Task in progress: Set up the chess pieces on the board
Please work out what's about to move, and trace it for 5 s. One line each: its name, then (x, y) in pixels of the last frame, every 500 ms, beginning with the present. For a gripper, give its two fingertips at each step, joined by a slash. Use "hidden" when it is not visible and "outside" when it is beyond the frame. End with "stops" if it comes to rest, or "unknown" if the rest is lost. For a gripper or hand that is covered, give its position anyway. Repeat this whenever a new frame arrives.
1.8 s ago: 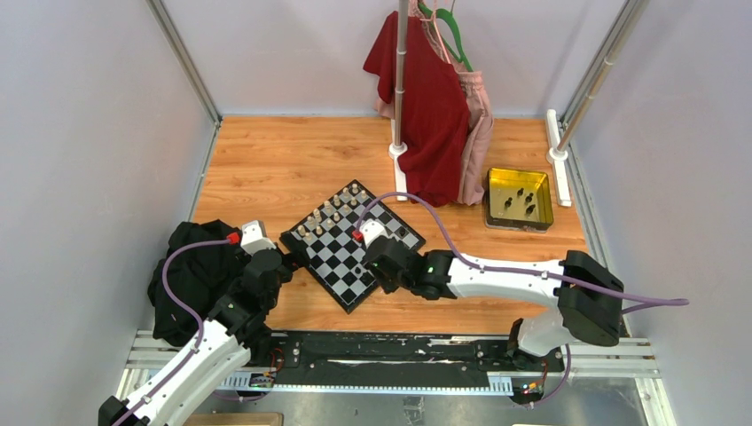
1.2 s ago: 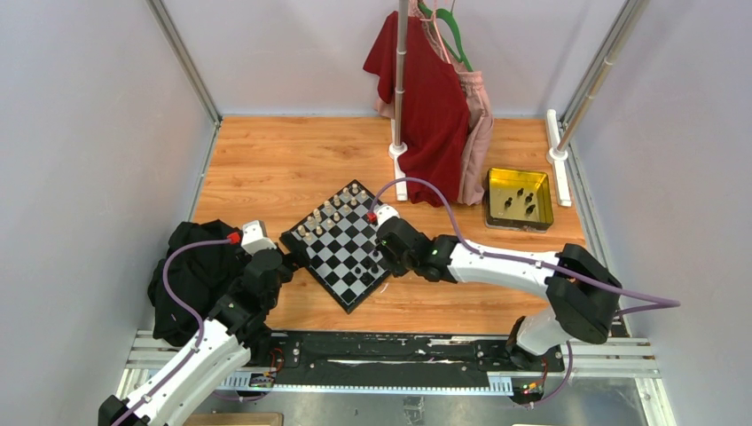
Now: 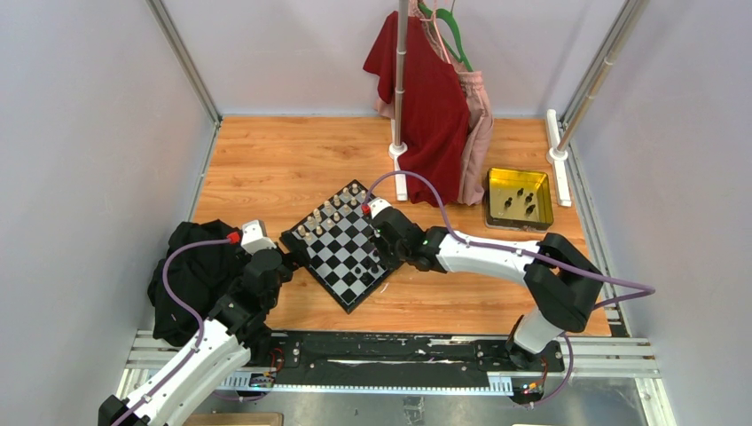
robot's right gripper: (382, 256)/(384, 254) (382, 259)/(388, 255) (392, 243)/(399, 238) (475, 193)/(486, 194) (500, 198)/(512, 201) (506, 197)/(516, 201) (504, 196)/(512, 199) (507, 197)/(508, 197) (499, 187)/(500, 188) (435, 225)/(436, 224) (376, 266)/(378, 265)

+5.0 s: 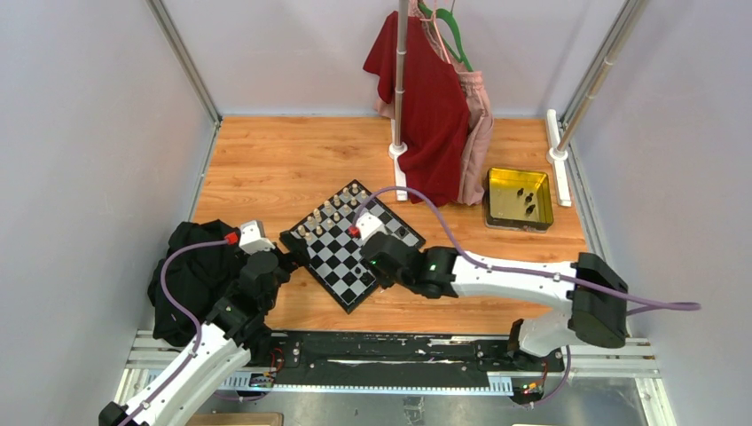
robot's right gripper: (374, 268)/(375, 267) (346, 290)/(347, 289) (339, 290)/(340, 289) (342, 293)/(343, 292) (341, 296)/(346, 289) (340, 288)/(348, 278) (432, 201)/(443, 198) (520, 193)/(531, 197) (526, 202)/(536, 207) stops

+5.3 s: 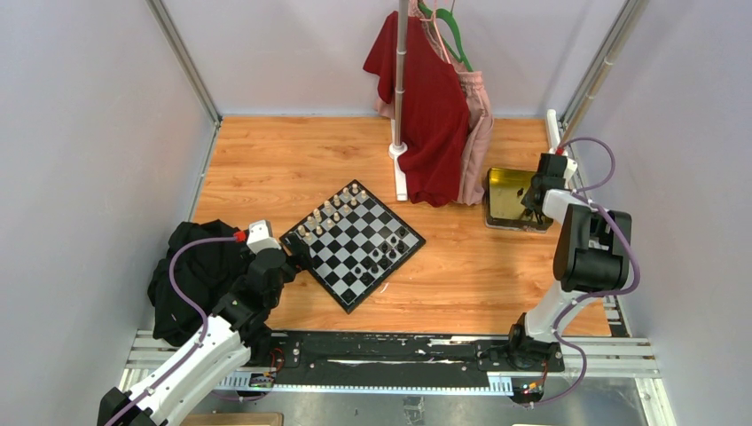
robot's right gripper: (532, 203)/(537, 206) (533, 203)/(534, 204) (531, 190)/(531, 190) (476, 204)/(477, 204) (406, 253)/(407, 253) (366, 280)/(367, 279) (359, 280)/(360, 280) (356, 281)/(356, 281) (352, 282)/(353, 281) stops

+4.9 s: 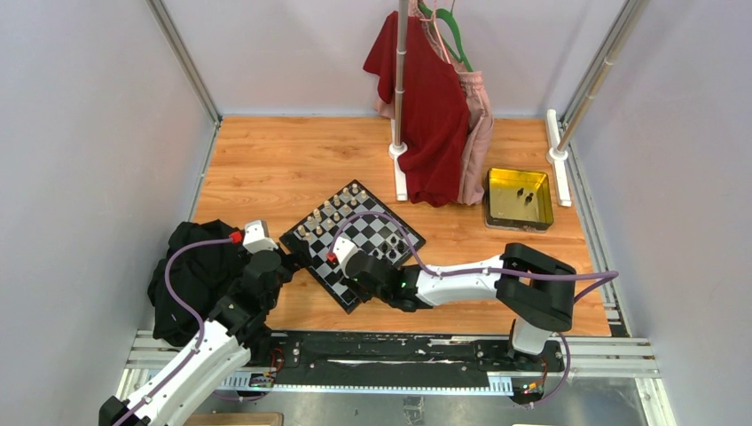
robot's right gripper: (349, 284)/(352, 280) (348, 281)/(351, 276) (373, 237)/(378, 233) (491, 188)/(498, 189) (520, 203)/(525, 205) (527, 195)/(533, 198) (530, 190)/(537, 194) (529, 191)/(535, 195) (530, 193)/(532, 195) (533, 189)/(535, 191) (501, 191)/(503, 192)

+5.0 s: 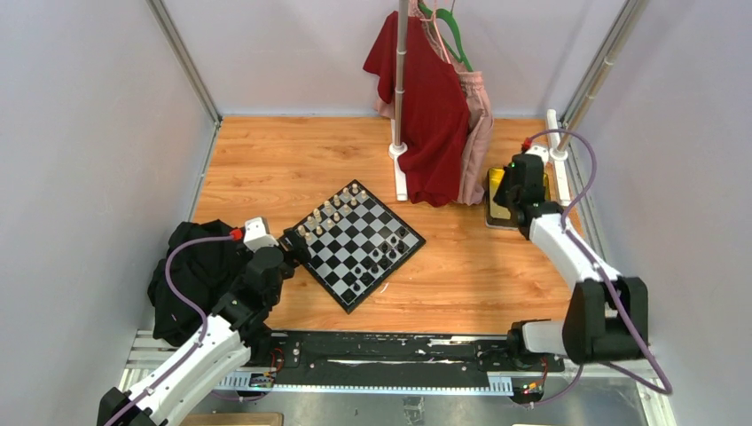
robot's right gripper: (501, 191)/(504, 192) (451, 223)/(454, 223) (419, 239)/(421, 238) (407, 232)/(410, 232) (406, 234)/(409, 233) (406, 236)/(409, 235) (407, 235)/(410, 235) (406, 237)/(412, 235) (406, 233)/(413, 230) (432, 215)/(443, 213) (511, 205)/(524, 210)

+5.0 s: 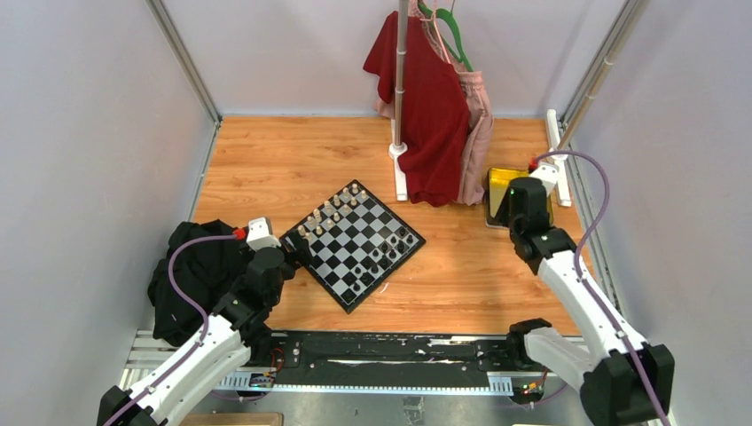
robot's right gripper: (507, 206)/(520, 210) (518, 196)/(532, 203) (513, 184)/(527, 191) (515, 188)/(527, 193) (519, 187)/(527, 191) (522, 189)/(522, 189) (521, 191)/(521, 191) (476, 206)/(476, 206) (394, 247)/(394, 247) (351, 273)/(351, 273) (334, 278)/(334, 278)

